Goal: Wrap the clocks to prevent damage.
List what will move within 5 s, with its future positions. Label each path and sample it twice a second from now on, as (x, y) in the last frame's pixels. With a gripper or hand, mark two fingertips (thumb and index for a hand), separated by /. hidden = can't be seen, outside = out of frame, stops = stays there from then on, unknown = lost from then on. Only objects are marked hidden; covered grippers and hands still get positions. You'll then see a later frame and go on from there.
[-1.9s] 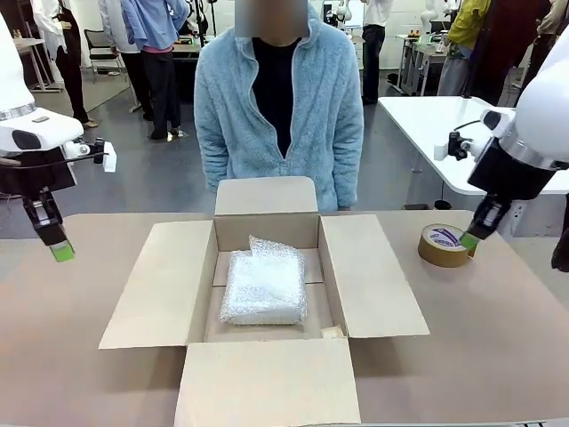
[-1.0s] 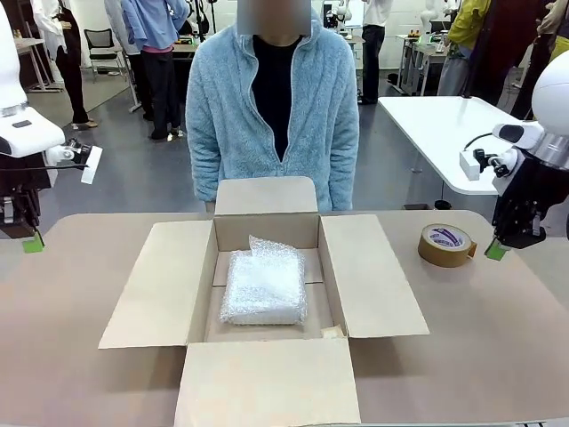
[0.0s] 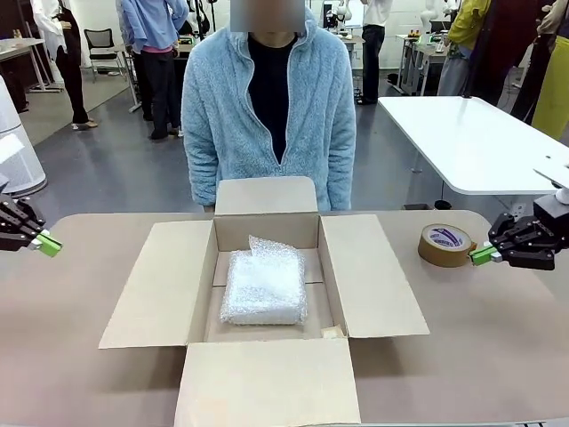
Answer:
hand on the left: (214, 223)/(209, 231) (215, 223)/(211, 231) (217, 222)/(213, 230) (218, 219)/(214, 228) (224, 205)/(220, 214) (233, 183)/(228, 193) (225, 208)/(221, 227) (213, 245)/(210, 274) (210, 271)/(204, 309) (248, 256)/(221, 290) (254, 256)/(226, 285)
hand on the right: outside outside (325, 181)/(326, 188) (313, 180)/(311, 188) (295, 192)/(298, 205) (277, 214)/(291, 234) (273, 219)/(290, 241) (273, 220)/(290, 243) (274, 220)/(290, 242) (279, 214)/(289, 226) (331, 199)/(335, 207)
robot's left gripper: (57, 252)/(57, 252) (37, 248)/(38, 248) stops

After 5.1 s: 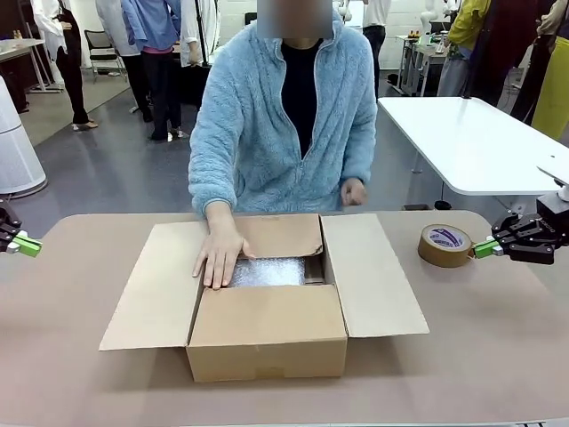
brown cardboard box: (266, 298) (266, 298) (266, 298) (266, 298) (266, 298) (266, 298) (266, 296) (263, 294) (253, 294) (251, 296) (251, 297)
hand on the left: (254, 257)/(226, 285) (253, 267)/(226, 287) (250, 265)/(226, 287) (248, 265)/(226, 286) stops
robot's right gripper: (475, 253)/(475, 253) (474, 254)/(474, 254) (438, 269)/(439, 269) (402, 291)/(402, 291) (402, 290)/(402, 291) (388, 283)/(388, 283) (376, 265)/(376, 266) (358, 256)/(358, 256) (333, 252)/(334, 253) (315, 248)/(316, 248) (309, 261)/(310, 261)

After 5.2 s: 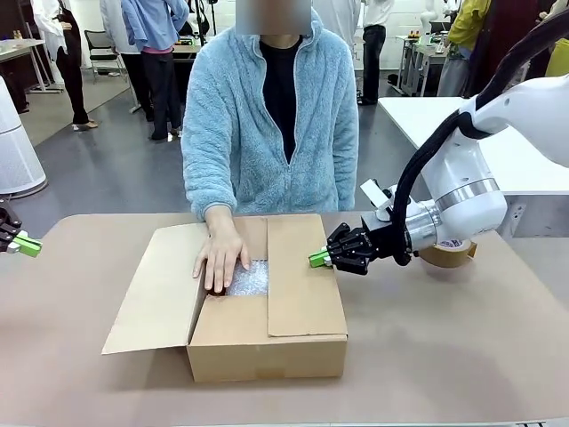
brown cardboard box: (251, 298) (251, 298) (251, 298) (251, 298) (251, 298) (251, 298) (251, 298) (251, 297) (252, 293) (260, 292) (266, 295)
hand on the left: (247, 269)/(228, 286) (248, 213)/(238, 227) (232, 208)/(226, 218) (221, 221)/(216, 229) (219, 224)/(214, 232) (223, 225)/(218, 233) (229, 224)/(225, 232) (233, 222)/(229, 230) stops
robot's left gripper: (38, 252)/(38, 252) (38, 252)/(38, 252) (38, 252)/(38, 252) (39, 253)/(39, 253) (83, 286)/(83, 286) (126, 299)/(126, 299) (140, 297)/(140, 297) (149, 272)/(149, 272) (157, 262)/(157, 262) (183, 255)/(183, 254) (217, 264)/(217, 264)

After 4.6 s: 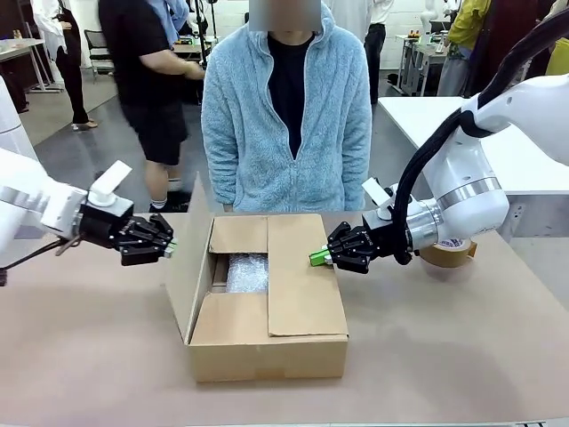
roll of brown packing tape: (445, 245) (445, 245) hidden hidden (327, 183) (288, 171) (271, 160) (258, 171) (264, 220) (264, 234) (265, 237)
hand on the left: (234, 222)/(229, 230) (234, 222)/(229, 230) (240, 219)/(236, 226) (247, 215)/(242, 222) (280, 165)/(283, 192) (264, 167)/(273, 188) (259, 169)/(273, 182) (246, 149)/(253, 172) (257, 218)/(261, 232) (263, 281)/(262, 297) (267, 326)/(265, 345)
hand on the right: outside outside outside outside (322, 170)/(325, 181) (307, 154)/(311, 177) (283, 149)/(279, 164) (269, 157)/(268, 167) (261, 192)/(274, 212) (260, 204)/(275, 219) (261, 207)/(278, 222)
robot's left gripper: (193, 257)/(193, 257) (220, 267)/(220, 267) (225, 273)/(225, 272) stops

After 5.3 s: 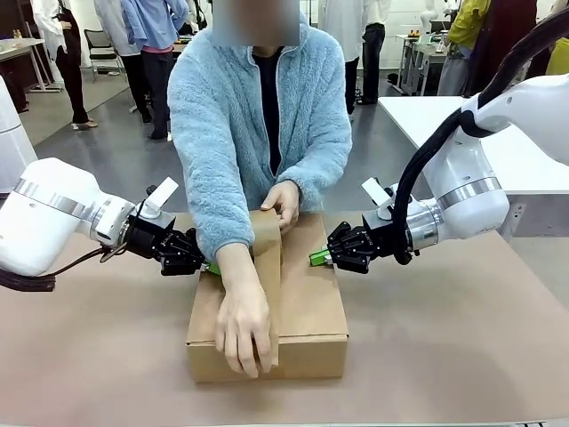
roll of brown packing tape: (266, 238) (265, 234) (263, 217) (262, 198) (262, 198) (264, 207) (266, 215) hidden hidden hidden (442, 243)
hand on the left: (269, 350)/(268, 371) (291, 338)/(276, 357) (300, 322)/(280, 361) (301, 321)/(280, 361) (301, 318)/(280, 358) (298, 305)/(281, 340) (295, 290)/(281, 319) (291, 266)/(280, 287) (288, 242)/(280, 254) (282, 219)/(276, 226) (273, 197)/(268, 204)
hand on the right: (262, 208)/(279, 224) (259, 205)/(277, 220) (257, 190)/(275, 205) (260, 175)/(272, 190) (261, 178)/(272, 191) (263, 191)/(274, 201) (273, 201)/(284, 209) (313, 198)/(325, 206) (354, 195)/(366, 203) (375, 195)/(386, 201) (366, 197)/(373, 202)

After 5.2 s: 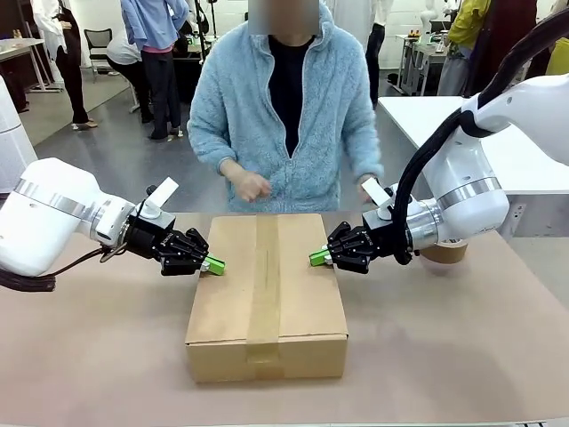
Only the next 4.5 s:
hand on the left: (269, 188)/(265, 196) outside outside (217, 224)/(212, 232) (220, 219)/(215, 228) (220, 217)/(216, 226) (220, 217)/(216, 226) (225, 212)/(220, 221) (239, 198)/(233, 208) (221, 217)/(209, 241)
hand on the right: (363, 197)/(368, 202) outside outside outside outside outside outside outside (321, 189)/(323, 200) (315, 212)/(331, 242)
robot's left gripper: (224, 271)/(224, 271) (224, 271)/(224, 271) (201, 245)/(201, 245) (144, 206)/(144, 206) (139, 205)/(139, 204) (139, 205)/(139, 205) (139, 205)/(139, 205) (131, 210)/(143, 198) (124, 213)/(145, 194) (117, 213)/(144, 190)
robot's right gripper: (310, 260)/(310, 260) (310, 260)/(310, 260) (325, 238)/(325, 238) (373, 206)/(373, 206) (376, 202)/(376, 202) (376, 202)/(376, 203) (376, 202)/(376, 203) (378, 187)/(386, 211) (376, 189)/(385, 212) (377, 187)/(390, 214)

